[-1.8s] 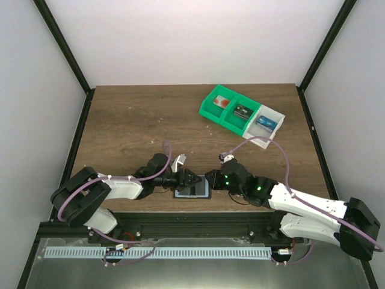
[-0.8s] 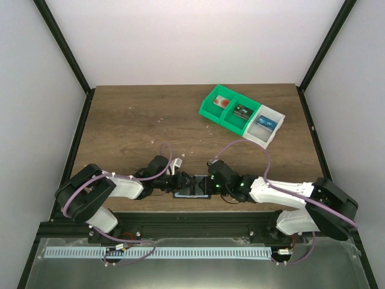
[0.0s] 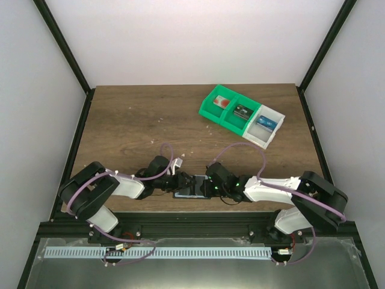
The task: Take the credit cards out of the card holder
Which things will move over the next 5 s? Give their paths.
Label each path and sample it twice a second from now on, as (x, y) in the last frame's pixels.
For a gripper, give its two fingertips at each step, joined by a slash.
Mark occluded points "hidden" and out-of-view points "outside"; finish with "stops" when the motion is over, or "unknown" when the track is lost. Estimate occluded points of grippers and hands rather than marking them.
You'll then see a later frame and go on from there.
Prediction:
first black VIP card: (199, 186) (199, 186) (199, 186) (199, 186) (199, 186) (198, 186) (198, 186) (195, 183) (185, 176) (182, 171) (187, 173)
left gripper: (196, 180)/(193, 185) (193, 181)/(191, 186) (190, 181)/(189, 187) (191, 182)/(190, 187) (192, 183)/(191, 186) (192, 184)/(192, 186) (192, 184)/(192, 186) (190, 182)/(189, 185) (181, 175)/(180, 178) (178, 171)/(178, 173) (182, 172)/(182, 174)
right gripper: (200, 187)/(201, 190) (200, 187)/(201, 190) (200, 187)/(201, 190) (202, 187)/(202, 190) (202, 186)/(203, 189) (202, 186)/(203, 189) (202, 186)/(203, 189) (202, 185)/(203, 188) (201, 183)/(201, 185) (199, 169)/(197, 172) (202, 164)/(197, 173)

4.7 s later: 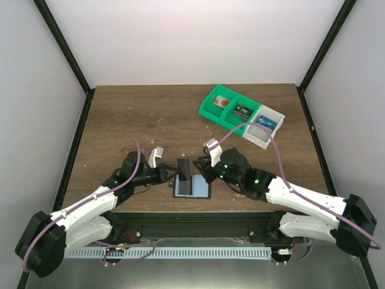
first black VIP card: (183, 170) (190, 175) (191, 175) (190, 177) (190, 178) (188, 179) (185, 180) (181, 181) (180, 179) (180, 175) (178, 158)
left gripper: (179, 169)/(179, 172) (185, 175)/(185, 176) (185, 174)/(185, 176) (185, 175)/(185, 177) (185, 176)/(185, 178) (182, 161)/(182, 163) (178, 152)/(180, 156) (179, 165)/(181, 170) (181, 170)/(180, 173) (179, 163)/(178, 167) (171, 149)/(170, 152)
right gripper: (198, 158)/(193, 162) (206, 170)/(200, 183) (205, 166)/(200, 180) (201, 165)/(198, 178) (197, 171)/(196, 176) (194, 177)/(194, 179) (189, 182)/(189, 184) (183, 185)/(184, 187) (184, 180)/(186, 183) (186, 172)/(189, 176) (185, 159)/(187, 163)

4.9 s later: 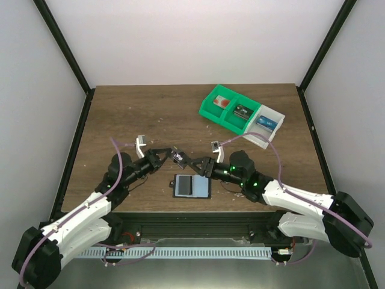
first black VIP card: (179, 158) (175, 155) (173, 152) (195, 139) (218, 125) (238, 113) (242, 109) stops
left gripper: (171, 149)/(171, 152) (166, 148)/(165, 151) (165, 146)/(164, 149) (162, 145)/(167, 148) (159, 144)/(170, 147) (156, 144)/(172, 148) (151, 146)/(169, 154) (148, 146)/(166, 154) stops
right gripper: (185, 160)/(187, 163) (183, 158)/(184, 160) (178, 155)/(179, 158) (199, 142)/(200, 144) (221, 128)/(222, 130) (241, 114)/(242, 117) (246, 107)/(247, 109) (246, 107)/(247, 109) (247, 108)/(247, 110) (248, 106)/(248, 108) (249, 104)/(250, 107)

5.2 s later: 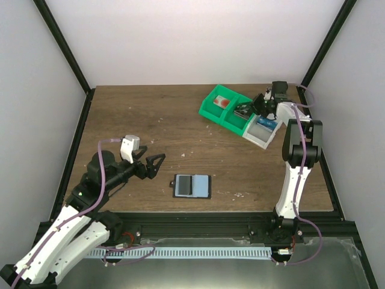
left gripper: (147, 147)/(165, 155) (146, 147)/(165, 155) (147, 147)/(165, 155) (159, 152)/(170, 156) (173, 163)/(175, 165) (181, 175)/(180, 177) (182, 181)/(180, 184) (181, 183)/(180, 186) stops
right gripper: (249, 104)/(250, 108) (249, 104)/(251, 108) (253, 102)/(254, 106) (250, 108)/(251, 112) (230, 133)/(230, 137) (201, 168)/(201, 171) (191, 179)/(192, 182) (190, 182)/(192, 185) stops

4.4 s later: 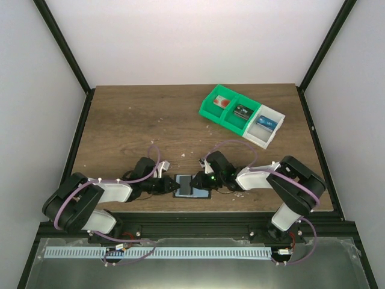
second black VIP card: (186, 185) (186, 185) (187, 185) (188, 185) (191, 184) (197, 182) (202, 176) (200, 169) (197, 167) (194, 164) (193, 166)
left gripper: (180, 185)/(179, 187) (180, 185)/(180, 187) (181, 185)/(180, 187) (181, 185)/(180, 187) (181, 184)/(180, 187) (182, 183)/(181, 185) (183, 176)/(182, 179) (187, 169)/(186, 172) (187, 169)/(188, 175) (186, 169)/(190, 177) (185, 168)/(190, 177)
right gripper: (190, 183)/(191, 185) (191, 183)/(192, 185) (192, 183)/(192, 185) (192, 183)/(193, 185) (196, 182)/(196, 185) (201, 179)/(202, 182) (206, 174)/(206, 176) (204, 168)/(205, 170) (202, 166)/(202, 168) (199, 164)/(200, 165) (198, 166)/(199, 168)

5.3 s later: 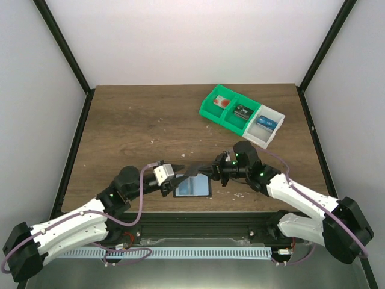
second black VIP card: (193, 170) (193, 170) (193, 170) (192, 170) (191, 168) (191, 165) (189, 164) (189, 161) (189, 160) (195, 154) (208, 140)
left gripper: (185, 166)/(188, 176) (190, 172)/(193, 183) (192, 174)/(192, 180) (189, 172)/(189, 175) (187, 166)/(186, 168) (185, 161)/(184, 164) (181, 159)/(180, 162) (181, 157)/(180, 159) (180, 156)/(180, 158) (179, 154)/(180, 157) (175, 151)/(179, 152)
right gripper: (198, 169)/(199, 172) (198, 170)/(199, 172) (197, 170)/(198, 172) (199, 169)/(201, 174) (201, 166)/(204, 171) (204, 164)/(204, 167) (203, 168)/(204, 170) (197, 166)/(198, 169) (197, 165)/(198, 168) (202, 159)/(203, 161) (213, 145)/(214, 148)

